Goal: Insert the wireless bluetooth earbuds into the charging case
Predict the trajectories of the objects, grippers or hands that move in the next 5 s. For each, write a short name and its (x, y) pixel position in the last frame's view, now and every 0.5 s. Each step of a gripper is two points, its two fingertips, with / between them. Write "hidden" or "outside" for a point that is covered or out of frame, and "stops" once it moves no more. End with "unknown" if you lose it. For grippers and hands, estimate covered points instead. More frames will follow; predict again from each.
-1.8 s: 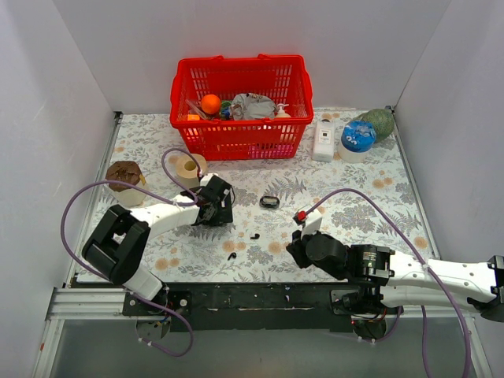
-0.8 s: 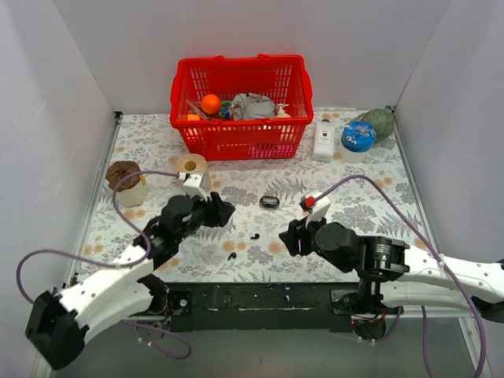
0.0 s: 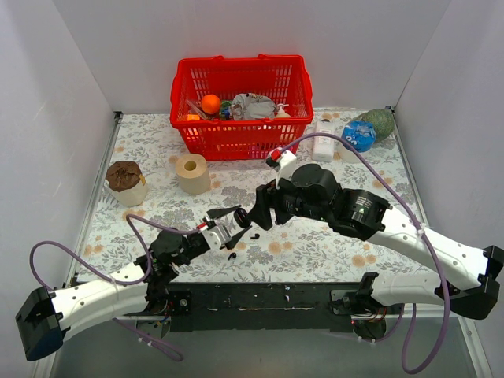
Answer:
black charging case with gold rim: (243, 217) (240, 216) (239, 215) (239, 215) (238, 215) (238, 216) (238, 216) (238, 216) (238, 215) (239, 214) (251, 210)
robot's left gripper: (242, 208)/(251, 224) (240, 206)/(250, 223) (239, 206)/(249, 223) (238, 207)/(248, 223) (237, 206)/(247, 223) (238, 207)/(248, 223) (237, 207)/(247, 223) (238, 206)/(248, 223) (237, 206)/(248, 222) (237, 203)/(248, 220) (223, 191)/(248, 213)
robot's right gripper: (248, 215)/(264, 203) (241, 220)/(259, 207) (242, 216)/(259, 203) (247, 211)/(265, 200) (247, 207)/(266, 195) (235, 218)/(252, 203) (240, 212)/(255, 201) (242, 211)/(252, 203) (243, 209)/(249, 205) (247, 206)/(247, 206) (262, 195)/(262, 195)

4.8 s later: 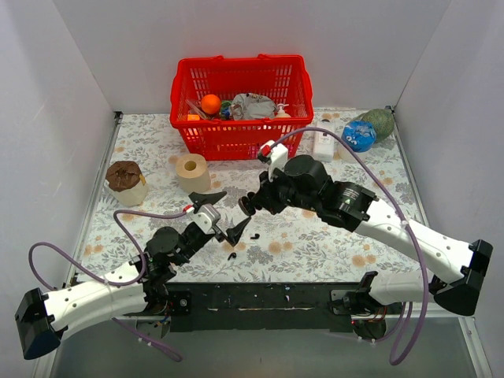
black charging case with gold rim: (247, 206) (257, 218) (263, 228) (260, 227) (258, 225) (255, 225) (255, 225) (255, 225) (247, 224) (231, 220) (222, 217)
robot's left gripper: (225, 192)/(250, 216) (252, 212)/(261, 245) (260, 221)/(258, 243) (260, 223)/(258, 241) (259, 227)/(258, 237) (259, 229)/(258, 237) (258, 225)/(258, 236) (258, 227)/(258, 235) (252, 230)/(253, 238) (229, 221)/(232, 230) (227, 219)/(230, 227)
robot's right gripper: (255, 198)/(255, 198) (271, 198)/(271, 198) (266, 217)/(266, 217) (259, 215)/(259, 215) (257, 215)/(257, 215) (256, 216)/(256, 216) (256, 215)/(256, 215) (256, 215)/(256, 215) (254, 213)/(264, 194) (270, 225)/(278, 218) (266, 237)/(267, 237)

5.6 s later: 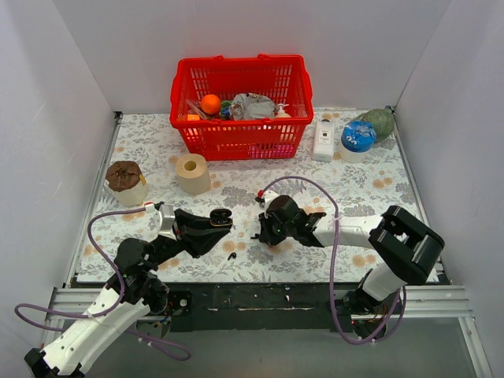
robot's right gripper: (260, 238)/(260, 238) (257, 230)/(257, 230) (255, 230)/(255, 230) (252, 230)/(252, 230) (248, 224)/(257, 220) (244, 231)/(258, 229) (242, 232)/(254, 230) (243, 232)/(251, 231) stops

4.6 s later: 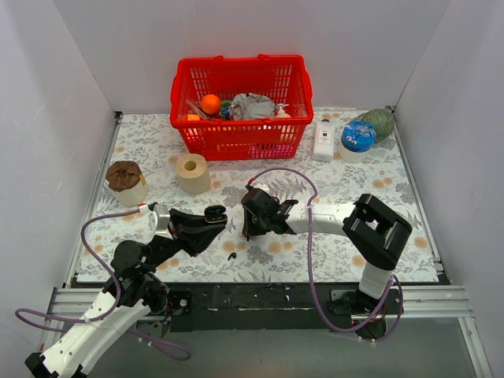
black charging case with gold rim: (215, 214) (215, 214) (215, 214) (215, 214) (215, 213) (215, 209) (216, 202) (224, 198) (227, 198) (235, 195) (243, 176)
robot's left gripper: (220, 217)/(224, 224) (220, 217)/(224, 224) (220, 217)/(224, 224) (220, 217)/(223, 223) (220, 216)/(223, 222) (222, 212)/(226, 218) (220, 202)/(225, 209) (228, 200)/(232, 207) (233, 200)/(236, 208) (238, 197)/(242, 205) (250, 174)/(254, 182)
robot's right gripper: (245, 232)/(248, 232) (241, 234)/(250, 233) (242, 234)/(249, 233) (244, 235)/(247, 235) (254, 236)/(258, 235) (265, 218)/(269, 217) (270, 190)/(274, 189) (281, 171)/(285, 169) (288, 185)/(291, 182) (272, 173)/(276, 169) (266, 152)/(270, 148)

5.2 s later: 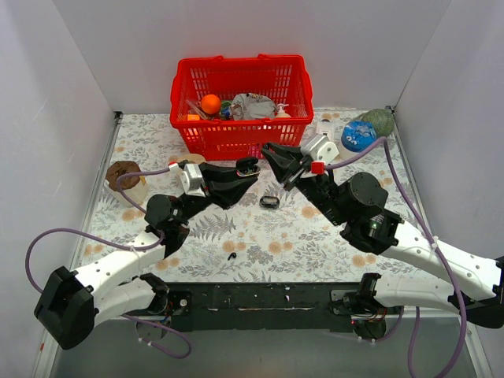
black charging case with gold rim: (247, 166) (250, 159) (250, 156) (251, 157) (252, 158) (253, 158) (252, 157) (251, 158) (248, 163) stops
robot's left gripper: (252, 169)/(256, 176) (255, 159)/(259, 167) (257, 159)/(261, 167) (257, 159)/(261, 167) (258, 160)/(261, 169) (258, 161)/(262, 169) (258, 160)/(262, 168) (257, 159)/(261, 167) (253, 165)/(257, 173) stops
robot's right gripper: (262, 147)/(266, 143) (261, 150)/(265, 146) (257, 152)/(261, 148) (258, 152)/(262, 148) (258, 155)/(261, 151) (258, 156)/(262, 152) (255, 162)/(263, 153) (254, 163)/(280, 138) (271, 153)/(300, 135) (261, 166)/(286, 146) (261, 167)/(286, 146)

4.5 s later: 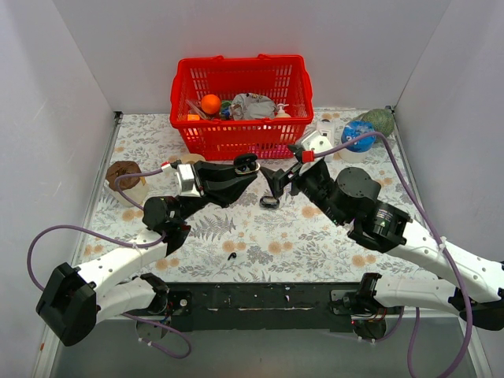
black charging case with gold rim: (246, 164) (247, 165) (247, 165) (243, 165) (218, 176) (201, 190) (200, 195) (200, 196) (200, 197) stops
black earbud: (250, 168) (251, 169) (251, 169) (247, 168) (222, 178) (206, 192) (205, 197) (205, 198) (204, 199) stops
robot's left gripper: (251, 165)/(255, 174) (252, 167)/(256, 175) (253, 168)/(257, 176) (249, 167)/(253, 175) (227, 176)/(231, 184) (206, 190)/(211, 199) (207, 195)/(212, 203) stops
robot's right gripper: (261, 166)/(286, 146) (261, 167)/(286, 146) (256, 166)/(281, 145) (270, 164)/(297, 144) (255, 213)/(271, 198) (242, 261)/(243, 259) (236, 262)/(236, 262) (236, 253)/(236, 253) (237, 250)/(244, 242) (229, 252)/(237, 243) (229, 254)/(237, 245)

